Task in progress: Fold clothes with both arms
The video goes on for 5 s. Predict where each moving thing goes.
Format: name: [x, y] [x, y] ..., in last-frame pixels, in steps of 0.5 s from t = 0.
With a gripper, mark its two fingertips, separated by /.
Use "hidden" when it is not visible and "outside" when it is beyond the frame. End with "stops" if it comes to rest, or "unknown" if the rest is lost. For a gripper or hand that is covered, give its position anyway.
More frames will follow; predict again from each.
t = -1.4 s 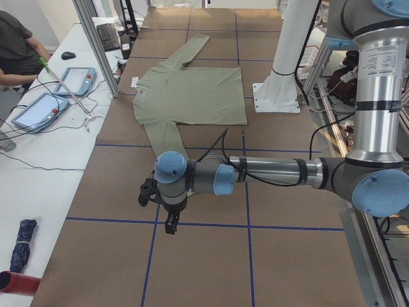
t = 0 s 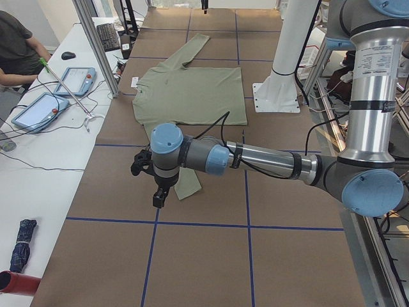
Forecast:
robot's right gripper: [206, 15]/[204, 11] [205, 29]/[202, 25] [204, 36]/[202, 31] [203, 37]/[201, 32] [203, 38]/[201, 33] [203, 38]/[202, 35] [202, 37]/[202, 37] [202, 38]/[201, 38] [191, 39]/[191, 39] [169, 39]/[169, 39] [161, 56]/[160, 56]

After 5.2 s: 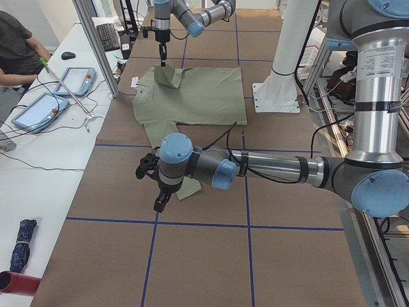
robot's left gripper: [161, 208]/[173, 188] [161, 209]/[172, 189] [159, 208]/[170, 188] [157, 207]/[169, 187] [157, 213]/[164, 191] [174, 212]/[175, 191] [186, 203]/[182, 184] [190, 201]/[187, 183] [194, 202]/[190, 185] [191, 201]/[188, 184] [190, 201]/[187, 187]
robot's right gripper: [164, 68]/[164, 68] [174, 85]/[174, 85] [172, 96]/[171, 93] [173, 97]/[172, 90] [178, 82]/[179, 73] [179, 63]/[181, 56] [184, 49]/[185, 42] [190, 43]/[189, 37] stops

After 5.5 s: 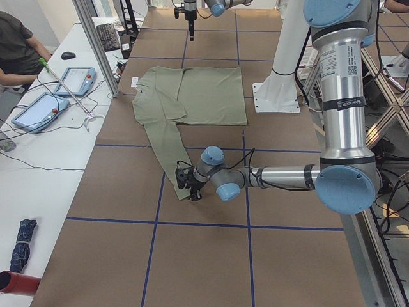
olive green long-sleeve shirt: [183, 104] [183, 104] [183, 104] [183, 104] [183, 104] [184, 104] [184, 103] [185, 101] [187, 98] stops
robot's left gripper: [190, 199]/[187, 188] [189, 198]/[188, 189] [189, 198]/[188, 189] [189, 196]/[188, 191] [189, 194]/[188, 192] [189, 190]/[189, 189] [183, 166]/[182, 165] [174, 127]/[174, 127] [171, 84]/[171, 84] [182, 57]/[182, 57] [187, 58]/[187, 58]
robot's right gripper: [193, 41]/[192, 35] [193, 41]/[192, 35] [193, 41]/[192, 35] [193, 41]/[192, 34] [193, 41]/[192, 34] [193, 40]/[193, 34] [195, 38]/[195, 31] [199, 36]/[198, 29] [200, 27]/[200, 20] stops

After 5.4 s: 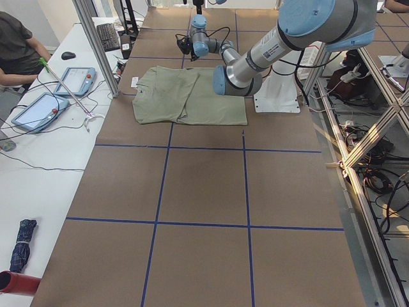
robot's left gripper: [192, 61]/[189, 56] [193, 69]/[187, 57] [196, 84]/[193, 72] [202, 91]/[201, 78] [203, 91]/[203, 78] [203, 91]/[203, 79] [203, 92]/[203, 79] [203, 93]/[203, 81] [220, 108]/[217, 96] [242, 119]/[237, 108] [244, 125]/[240, 117]
robot's right gripper: [201, 25]/[200, 19] [202, 28]/[201, 22] [206, 46]/[206, 40] [224, 68]/[224, 61] [233, 73]/[233, 66] [236, 74]/[235, 66] [237, 73]/[236, 70] [237, 71]/[237, 71] stops

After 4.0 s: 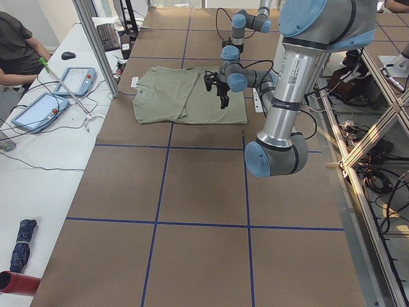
olive green long-sleeve shirt: [189, 96] [189, 95] [190, 95] [190, 94] [191, 94] [191, 93] [196, 93] [203, 93] [202, 93] [196, 94] [193, 95]
robot's left gripper: [221, 108]/[218, 96] [242, 119]/[237, 109] [244, 125]/[240, 117] [244, 124]/[242, 120] [244, 121]/[244, 120] [247, 117]/[247, 116] [261, 106]/[261, 105] [261, 99]/[261, 99] [233, 99]/[233, 99] [209, 101]/[209, 100] [185, 108]/[185, 108]
robot's right gripper: [237, 70]/[237, 70] [237, 69]/[237, 69] [237, 69]/[237, 69] [236, 69]/[236, 68] [235, 68]/[235, 68] [237, 62]/[237, 62] [250, 50]/[250, 49] [250, 45]/[250, 45] [225, 48]/[225, 48] [201, 51]/[201, 51] [187, 57]/[187, 57]

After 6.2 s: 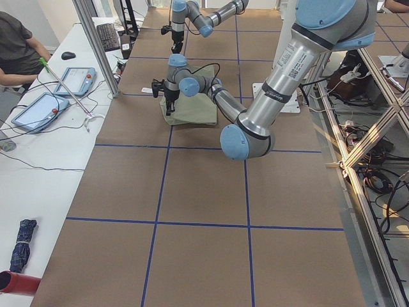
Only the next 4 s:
robot's left gripper: [168, 115]/[168, 115] [168, 113]/[168, 113] [168, 112]/[168, 111] [170, 114]/[167, 104] [173, 108]/[169, 97] [176, 107]/[173, 95] stops
robot's right gripper: [177, 60]/[177, 60] [177, 61]/[177, 60] [177, 62]/[179, 61] [180, 62]/[184, 58] [204, 64]/[207, 59] [211, 69]/[213, 64] [211, 72]/[212, 69] [212, 69]/[212, 69] [224, 64]/[224, 64]

